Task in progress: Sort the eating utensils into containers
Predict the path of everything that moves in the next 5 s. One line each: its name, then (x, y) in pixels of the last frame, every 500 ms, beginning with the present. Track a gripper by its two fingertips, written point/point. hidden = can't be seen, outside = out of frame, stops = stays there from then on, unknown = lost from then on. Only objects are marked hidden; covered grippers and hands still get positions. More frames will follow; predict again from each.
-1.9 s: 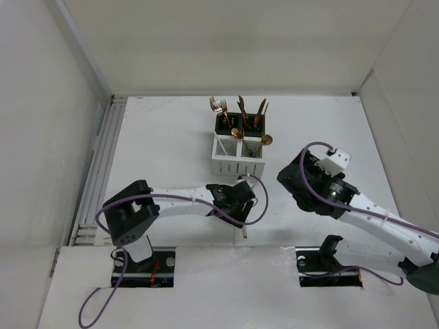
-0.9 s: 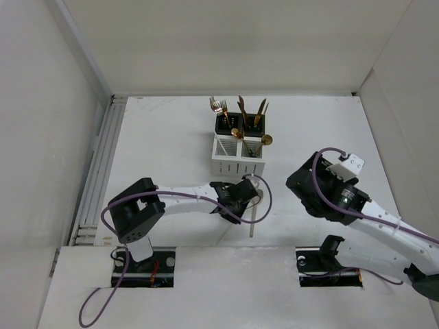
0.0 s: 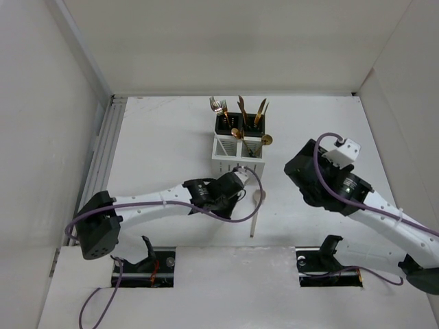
white chopstick: (227, 216) (225, 154) (224, 112) (221, 126) (218, 141) (216, 152) stops
beige spoon: (256, 212) (256, 212) (256, 212) (256, 212) (256, 212) (255, 211) (251, 209) (247, 208) (245, 208) (244, 209) (240, 210)
robot's left gripper: (229, 213)/(231, 214) (244, 142)/(245, 142) (222, 113)/(224, 113) (219, 121)/(230, 122) (204, 112)/(226, 114) (175, 106)/(203, 108) (167, 120)/(193, 121) (168, 121)/(194, 121) (167, 122)/(193, 122) (169, 123)/(195, 123) (170, 127)/(195, 127)
robot's right gripper: (302, 151)/(325, 166) (313, 127)/(337, 143) (301, 124)/(328, 137) (288, 128)/(315, 138) (270, 159)/(295, 161) (244, 211)/(265, 207) (244, 211)/(258, 209) (248, 207)/(248, 207) (248, 206)/(248, 206) (247, 211)/(252, 210) (243, 223)/(246, 221)

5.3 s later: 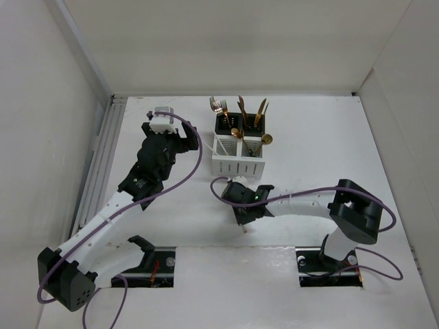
beige spoon: (237, 210) (233, 211) (233, 211) (233, 211) (232, 212) (232, 211) (237, 195) (247, 164) (251, 137) (252, 132) (254, 143)
robot's left gripper: (169, 127)/(194, 127) (170, 128)/(195, 127) (170, 129)/(195, 129) (168, 130)/(193, 130) (167, 130)/(191, 129) (166, 130)/(191, 129) (167, 130)/(192, 130) (165, 130)/(190, 129) (162, 131)/(187, 130) (159, 131)/(183, 129) (158, 132)/(182, 129)
robot's right gripper: (240, 222)/(240, 222) (245, 217)/(245, 217) (220, 202)/(238, 194) (222, 198)/(242, 190) (220, 199)/(236, 191) (221, 197)/(231, 193) (222, 193)/(232, 189) (231, 159)/(243, 156) (251, 114)/(265, 113) (247, 110)/(259, 108) (244, 119)/(269, 116)

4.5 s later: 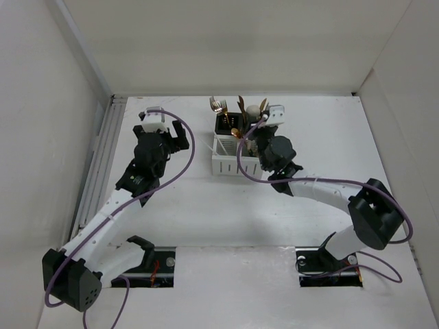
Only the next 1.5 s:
beige spoon: (252, 132) (254, 144) stops
robot's left gripper: (158, 131)/(183, 129) (158, 132)/(182, 129) (142, 132)/(165, 126) (118, 135)/(141, 124)
robot's right gripper: (247, 112)/(260, 110) (246, 118)/(271, 115) (333, 90)/(358, 102) (336, 118)/(360, 129)

